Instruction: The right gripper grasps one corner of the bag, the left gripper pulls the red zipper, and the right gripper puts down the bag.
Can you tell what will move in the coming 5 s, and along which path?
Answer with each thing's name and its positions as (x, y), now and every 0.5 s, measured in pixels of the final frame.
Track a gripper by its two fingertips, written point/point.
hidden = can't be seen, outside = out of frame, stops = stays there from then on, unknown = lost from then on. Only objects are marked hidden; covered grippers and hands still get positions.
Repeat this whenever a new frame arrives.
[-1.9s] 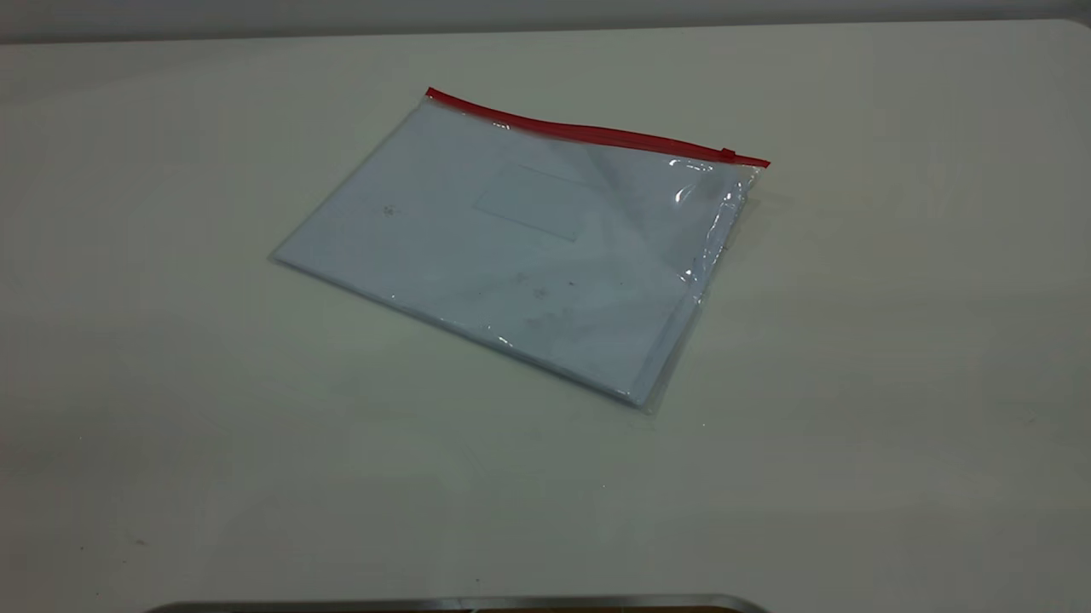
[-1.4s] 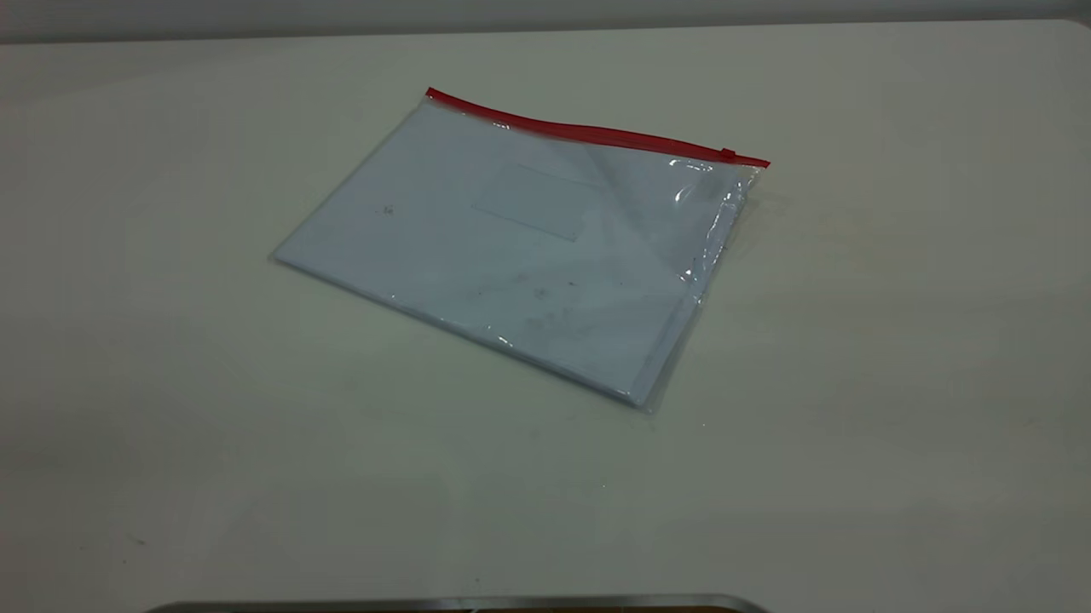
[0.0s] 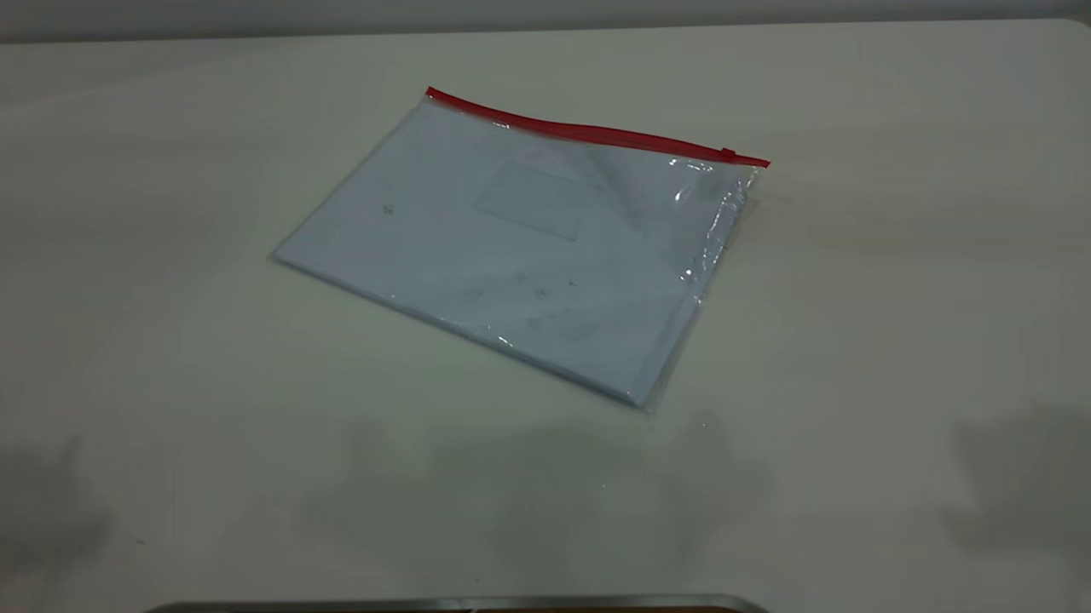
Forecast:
clear plastic bag with red zipper: (530, 240) (530, 240) (530, 240) (530, 240) (529, 240) (542, 292) (562, 367) (575, 428) (536, 380) (497, 332) (486, 318)
robot's left gripper: outside outside outside outside outside outside outside (200, 9)/(275, 13) (455, 52)/(503, 65) (593, 100)/(622, 97) (627, 122)/(654, 121)
robot's right gripper: outside (869, 117)/(934, 119) (773, 168)/(815, 178) (727, 167)/(759, 186) (683, 168)/(715, 185) (695, 183)/(715, 192) (617, 197)/(619, 198) (689, 224)/(690, 224) (620, 166)/(622, 166) stops

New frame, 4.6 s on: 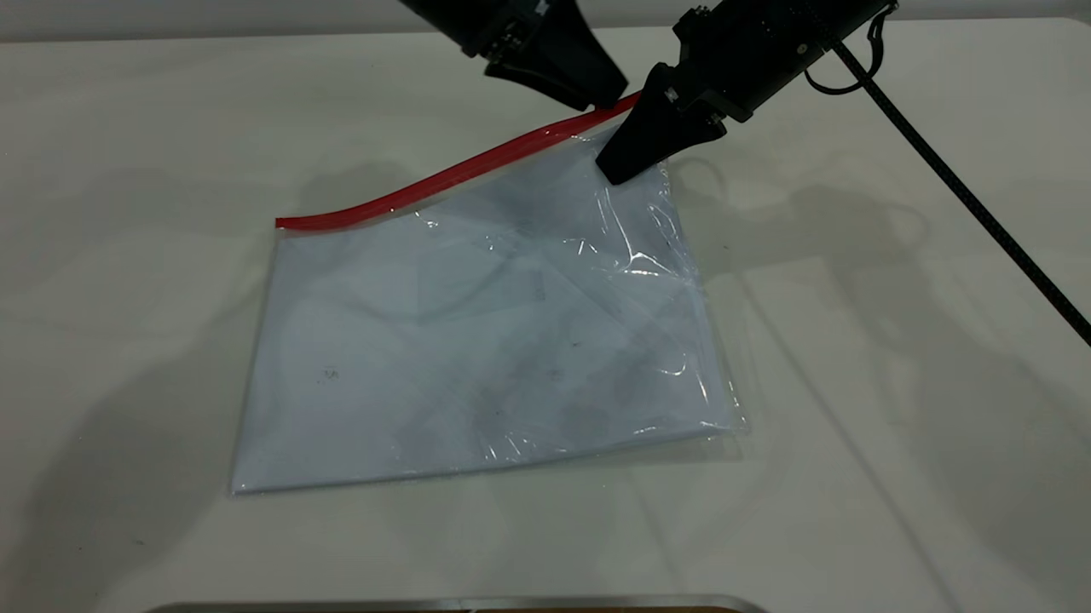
clear plastic bag with red zipper: (486, 318) (486, 318) (488, 317) (512, 278) (555, 236) (592, 205) (609, 182) (613, 224) (624, 253) stops
robot's left gripper: (610, 106)/(639, 104) (629, 124)/(652, 123) (638, 124)/(651, 123) (643, 101)/(646, 100) (600, 73)/(602, 73) (472, 133)/(476, 133) (374, 172)/(378, 174) (346, 7)/(367, 2) outside outside outside
robot's right gripper: (617, 166)/(618, 166) (617, 166)/(619, 165) (618, 164)/(619, 164) (636, 125)/(637, 124) (666, 47)/(667, 47) (704, 4)/(705, 4) outside (704, 59)/(715, 61) (913, 154)/(952, 139) outside outside

